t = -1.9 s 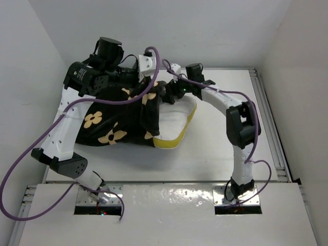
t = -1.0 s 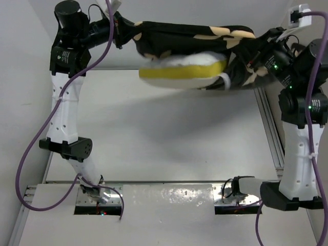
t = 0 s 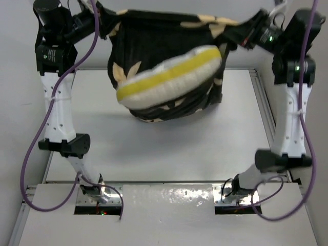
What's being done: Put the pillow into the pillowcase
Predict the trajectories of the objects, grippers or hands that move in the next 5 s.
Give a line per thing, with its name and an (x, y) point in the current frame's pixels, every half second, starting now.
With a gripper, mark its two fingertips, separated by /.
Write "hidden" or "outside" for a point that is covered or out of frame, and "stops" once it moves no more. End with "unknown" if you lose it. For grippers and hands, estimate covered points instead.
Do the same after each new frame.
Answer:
white pillow with yellow band: (169, 83) (176, 82) (181, 76) (183, 75) (183, 77) (189, 76) (200, 73) (200, 77) (203, 80) (204, 80) (207, 77)
black flower-patterned pillowcase: (168, 64) (178, 77) (187, 82) (190, 83) (190, 84) (193, 83) (208, 77) (209, 79) stops
robot's left gripper: (116, 15)/(116, 15) (122, 40)/(122, 40) (114, 58)/(124, 65) (120, 58)/(127, 62) (141, 62)/(141, 65) (110, 38)/(110, 38) (136, 49)/(139, 56) (146, 64)/(150, 65) (157, 77)/(157, 77) (143, 56)/(143, 56) (149, 62)/(150, 67)
robot's right gripper: (225, 30)/(225, 30) (223, 39)/(223, 39) (232, 30)/(232, 30) (228, 33)/(228, 34) (227, 37)/(228, 37) (241, 30)/(241, 30) (243, 26)/(243, 26) (244, 33)/(244, 33) (246, 36)/(246, 36) (251, 37)/(251, 37) (255, 33)/(255, 33)

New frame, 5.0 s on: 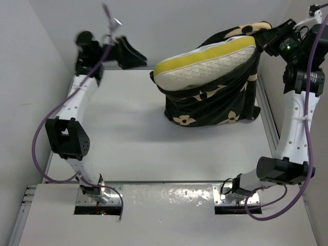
white pillow with yellow band: (208, 76) (199, 94) (202, 128) (206, 145) (208, 143) (207, 142) (202, 114) (197, 86) (187, 68) (182, 71) (178, 81)
black flower-patterned pillowcase: (212, 79) (207, 93) (199, 108) (194, 113) (195, 112) (195, 111) (195, 90) (195, 69) (181, 55) (177, 73) (178, 86)
robot's left gripper: (144, 57)/(145, 62) (154, 71)/(158, 74) (164, 95)/(164, 101) (157, 135)/(155, 143) (162, 122)/(166, 131) (168, 134)/(169, 137) (165, 134)/(165, 134) (131, 47)/(131, 47) outside outside (97, 19)/(97, 19)
robot's right gripper: (255, 32)/(255, 33) (244, 56)/(245, 56) (231, 104)/(231, 104) (234, 100)/(234, 100) (233, 101)/(233, 101) (233, 102)/(233, 102) (234, 100)/(234, 100) (252, 55)/(252, 56) (253, 15)/(253, 15) (263, 4)/(263, 4) (220, 27)/(220, 27)

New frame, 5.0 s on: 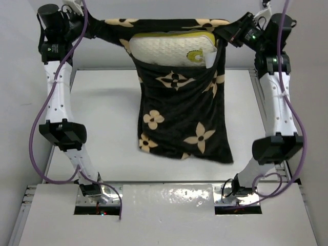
white pillow with yellow band: (177, 82) (183, 71) (176, 80) (186, 85) (183, 89) (183, 82) (169, 86) (161, 90) (182, 81) hidden hidden
black flower-patterned pillowcase: (178, 88) (173, 50) (170, 66) (174, 72) (176, 75) (181, 61) (166, 61) (157, 64) (199, 70) (251, 98) (243, 101)
robot's left gripper: (99, 21)/(99, 21) outside outside (83, 9)/(83, 9) (93, 17)/(93, 17) (91, 13)/(91, 13) outside outside outside (108, 23)/(119, 37) (161, 111)/(162, 128)
robot's right gripper: (218, 27)/(218, 28) (243, 20)/(243, 19) (233, 36)/(233, 36) (230, 43)/(230, 43) (226, 54)/(231, 56) (245, 27)/(245, 27) (258, 9)/(258, 9) (228, 15)/(228, 15) outside (225, 16)/(225, 16) (213, 23)/(213, 23)

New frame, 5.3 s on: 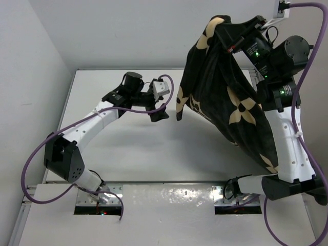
white pillow with yellow band: hidden hidden hidden hidden hidden hidden (150, 66) (157, 71) (163, 71) (161, 77) hidden
black flower-patterned pillowcase: (238, 103) (240, 103) (241, 103) (243, 103) (241, 100) (210, 79) (155, 47) (160, 49) (163, 49) (161, 53) (160, 57)
robot's left gripper: (164, 99)/(169, 116) (177, 102)/(183, 116) (188, 102)/(188, 102) (182, 91)/(191, 105) (183, 98)/(183, 98) (120, 29)/(120, 29) outside outside outside outside outside
robot's right gripper: (215, 22)/(215, 22) (222, 23)/(222, 23) (232, 24)/(233, 24) (236, 24)/(236, 24) (240, 25)/(240, 25) (238, 1)/(238, 1) (228, 11)/(228, 11) (227, 9)/(227, 9) (233, 17)/(233, 17) (241, 1)/(241, 1) (225, 0)/(225, 0)

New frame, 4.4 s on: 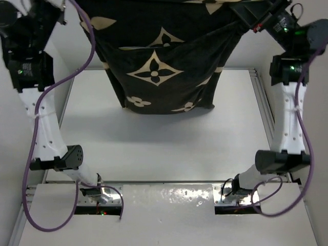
white pillow with yellow band: (161, 77) hidden hidden hidden hidden (156, 85) (161, 129) (161, 129) (161, 129) hidden hidden
black flower-patterned pillowcase: (161, 52) (161, 56) (159, 62) (154, 79) (155, 64) (158, 69) (160, 131) (160, 131) (160, 132) (160, 134) (161, 136)
robot's left gripper: outside outside outside outside outside (63, 37)/(64, 39) (77, 117)/(87, 134) (102, 122)/(112, 139) (124, 130)/(130, 144) (130, 117)/(136, 134) (140, 152)/(139, 159)
robot's right gripper: (234, 1)/(234, 1) outside (258, 7)/(258, 7) outside outside (212, 73)/(212, 73) (208, 142)/(216, 134) (191, 136)/(204, 135) (179, 161)/(179, 161) (193, 207)/(198, 197) (187, 177)/(195, 159)

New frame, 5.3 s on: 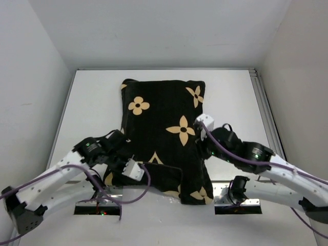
black flower-patterned pillowcase: (162, 137) (162, 137) (153, 110) (146, 105) (145, 105) (144, 107) (153, 112) (155, 113) stops
robot's left gripper: (127, 164)/(125, 169) (132, 133)/(133, 152) (109, 89)/(125, 99) (84, 77)/(100, 80) (93, 81)/(102, 83) (95, 90)/(96, 90) (104, 117)/(107, 120) (101, 116)/(106, 120) (88, 118)/(97, 120) (97, 120)/(98, 120) (96, 123)/(96, 123)
robot's right gripper: (189, 147)/(194, 143) (181, 126)/(197, 127) (155, 81)/(166, 79) (177, 85)/(192, 88) (184, 128)/(195, 138) (196, 118)/(201, 126) (198, 67)/(203, 73) (195, 96)/(212, 96) (178, 129)/(192, 126) (195, 138)/(195, 138) (233, 149)/(233, 149)

